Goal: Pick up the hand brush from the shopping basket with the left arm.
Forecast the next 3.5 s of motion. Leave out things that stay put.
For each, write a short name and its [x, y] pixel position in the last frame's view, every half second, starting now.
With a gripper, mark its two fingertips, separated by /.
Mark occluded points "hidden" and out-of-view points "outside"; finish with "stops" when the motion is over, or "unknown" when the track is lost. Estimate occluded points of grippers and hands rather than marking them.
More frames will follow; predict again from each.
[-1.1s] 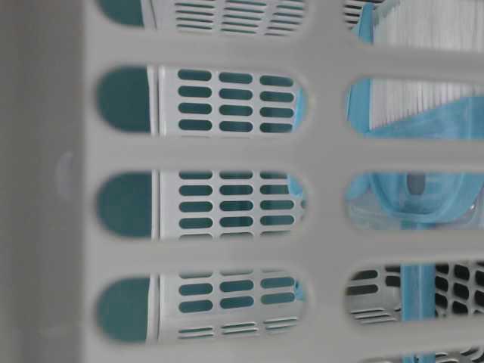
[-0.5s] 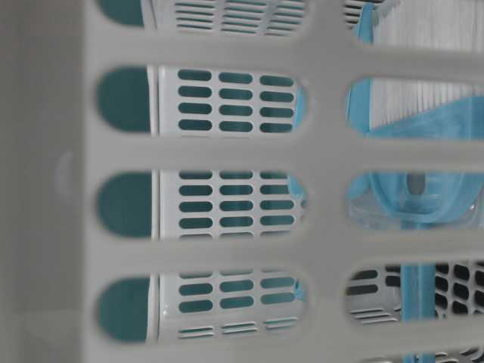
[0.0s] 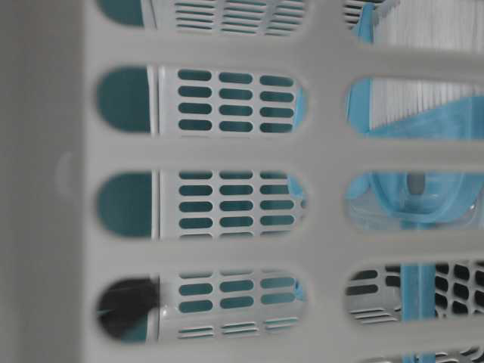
blue hand brush: [420, 172] [420, 172] [420, 172] [419, 172] [411, 168] [402, 165] [318, 172] hidden
black robot gripper: [166, 289]/[163, 298] [280, 282]/[276, 295] [388, 301]/[367, 335] [479, 300]/[455, 342] [476, 289]/[463, 318] [473, 277]/[470, 294] [386, 287]/[386, 302] outside

